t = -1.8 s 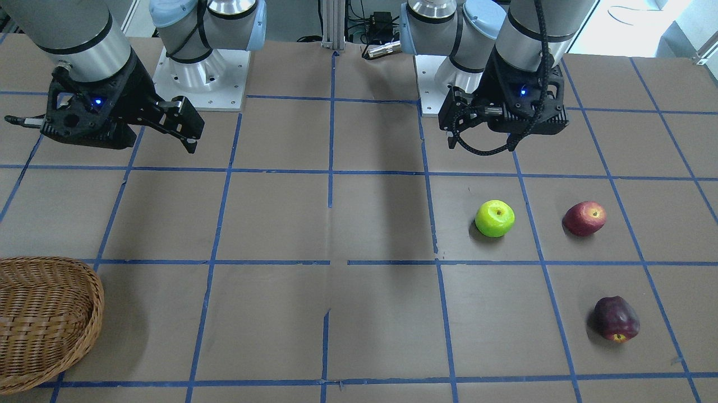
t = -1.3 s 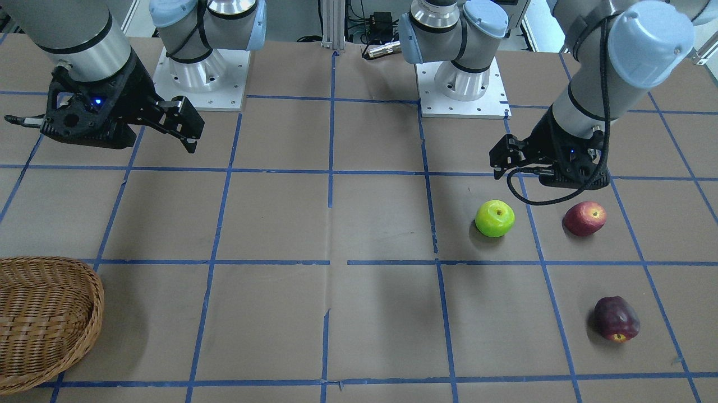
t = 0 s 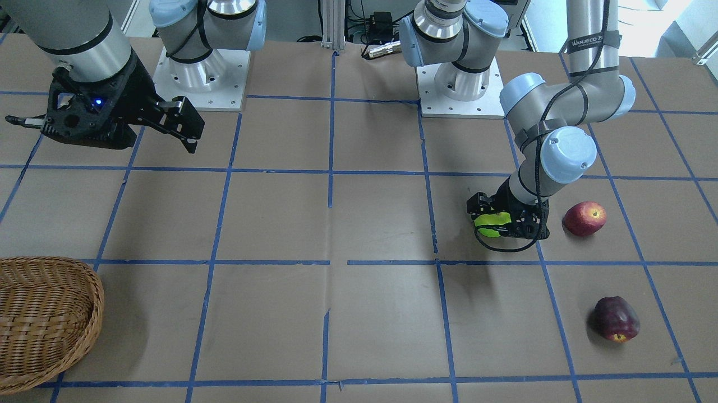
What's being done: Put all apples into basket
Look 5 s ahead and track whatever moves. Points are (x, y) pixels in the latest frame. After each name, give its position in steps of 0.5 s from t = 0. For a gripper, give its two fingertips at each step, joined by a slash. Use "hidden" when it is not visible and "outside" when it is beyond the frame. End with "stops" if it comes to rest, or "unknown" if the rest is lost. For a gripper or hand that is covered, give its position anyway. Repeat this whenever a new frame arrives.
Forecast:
green apple: (495, 218) (501, 220) (491, 224) (443, 232) (395, 239) (356, 246) (345, 249) (335, 251) (329, 253) stops
robot's left gripper: (510, 219)/(473, 215) (516, 218)/(479, 215) (524, 218)/(489, 216) (503, 228)/(470, 230) (436, 236)/(399, 243) (367, 239)/(329, 243) (347, 248)/(309, 252) (358, 247)/(315, 251) (462, 232)/(415, 232) (583, 218)/(538, 213) (608, 224)/(569, 217)
robot's right gripper: (193, 149)/(137, 143) (193, 149)/(137, 143) (193, 149)/(138, 143) (194, 149)/(139, 143) (195, 148)/(140, 142) (195, 148)/(140, 142) (195, 148)/(141, 142) (201, 150)/(148, 144) (210, 187)/(158, 182) (272, 220)/(224, 217) (324, 235)/(279, 231)

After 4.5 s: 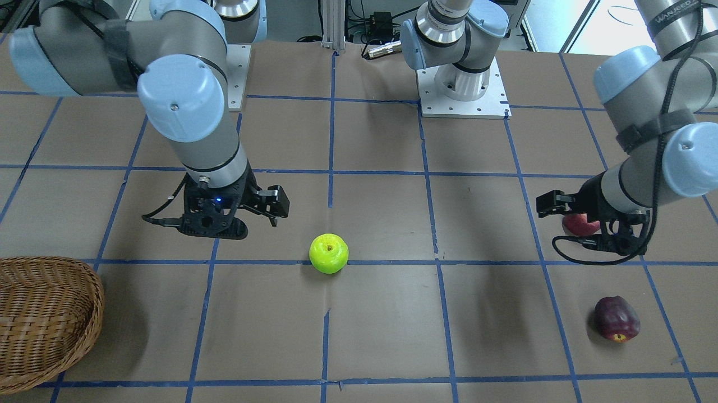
green apple: (329, 253) (329, 253) (329, 253) (329, 254) (329, 255) (316, 260) (258, 278) hidden hidden hidden hidden
red apple: (585, 218) (585, 218) (585, 218) (580, 221) (570, 226) (546, 231) (471, 234) (417, 240) (367, 248) (331, 253) (330, 252)
robot's left gripper: (582, 218)/(538, 213) (608, 224)/(569, 216) (606, 219)/(569, 211) (593, 215)/(560, 208) (595, 221)/(567, 216) (559, 224)/(529, 221) (488, 223)/(459, 225) (400, 224)/(370, 224) (358, 237)/(328, 234) (346, 243)/(316, 240) (352, 237)/(312, 233)
robot's right gripper: (272, 220)/(223, 216) (324, 235)/(279, 231) (341, 243)/(299, 238) (346, 251)/(305, 246) (349, 257)/(310, 252) (346, 258)/(309, 254) (297, 274)/(255, 267) (126, 297)/(79, 288) outside outside outside

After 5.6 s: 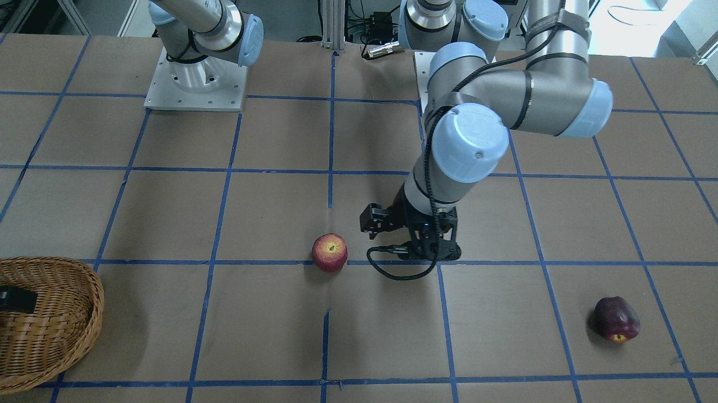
red apple: (330, 252) (330, 252) (330, 252) (330, 252) (329, 253) (328, 255) (259, 269) (155, 289) (51, 308) (7, 323) (9, 334)
dark purple apple: (616, 319) (616, 319) (616, 319) (616, 319) (615, 319) (614, 320) (561, 308) (480, 290) (399, 271) (356, 258) (340, 248)
robot's left gripper: (421, 236)/(376, 235) (548, 270)/(501, 267) (632, 302)/(583, 295) (646, 319)/(599, 312) (639, 323)/(594, 317) (633, 326)/(590, 319) (629, 322)/(591, 315) (565, 297)/(526, 293) (433, 268)/(395, 272) (362, 250)/(328, 254) (353, 243)/(313, 247)
robot's right gripper: (36, 307)/outside (216, 285)/(164, 278) (321, 263)/(280, 246) (343, 262)/(305, 246) (346, 257)/(310, 241) (345, 254)/(312, 240) (330, 271)/(299, 255) (206, 304)/(170, 283) (60, 309)/(17, 295) (15, 322)/outside (24, 334)/outside

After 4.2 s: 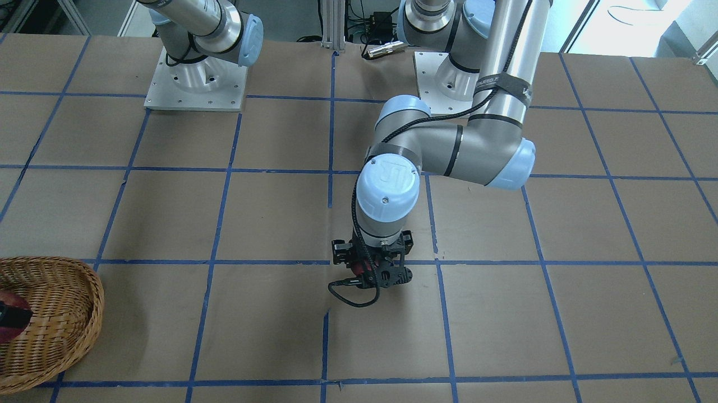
red apple: (6, 317) (8, 328) (10, 338) stops
dark purple apple: (365, 263) (349, 253) (333, 244) (333, 244) (333, 244) (333, 244) (333, 244) (333, 244) (334, 245) (332, 248) (319, 254)
robot's left gripper: (390, 259)/(354, 264) (352, 245)/(319, 248) (353, 240)/(312, 244) (393, 198)/(348, 200) (459, 141)/(410, 137) (489, 136)/(437, 131) (496, 132)/(444, 128) stops
robot's right gripper: (29, 316)/outside (18, 328)/outside (28, 332)/outside (51, 316)/outside (180, 286)/(126, 277) (308, 248)/(258, 245) (349, 240)/(305, 241) (359, 237)/(317, 240) (357, 236)/(316, 238) (358, 249)/(319, 252) (355, 254)/(321, 257)

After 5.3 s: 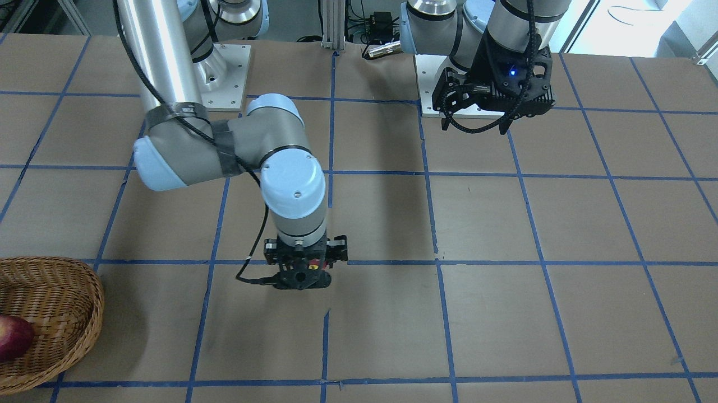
dark purple apple: (310, 259) (203, 271) (97, 283) (40, 304) (38, 334) (39, 349) (42, 347) stops
robot's right gripper: (328, 263)/(291, 264) (202, 286)/(157, 288) (98, 298)/(50, 299) (61, 311)/(16, 311) (59, 313)/(7, 312) (63, 283)/(7, 279) (136, 226)/(76, 218) (196, 172)/(139, 163) (209, 134)/(154, 130) (204, 130)/(150, 126) (187, 131)/(132, 125)

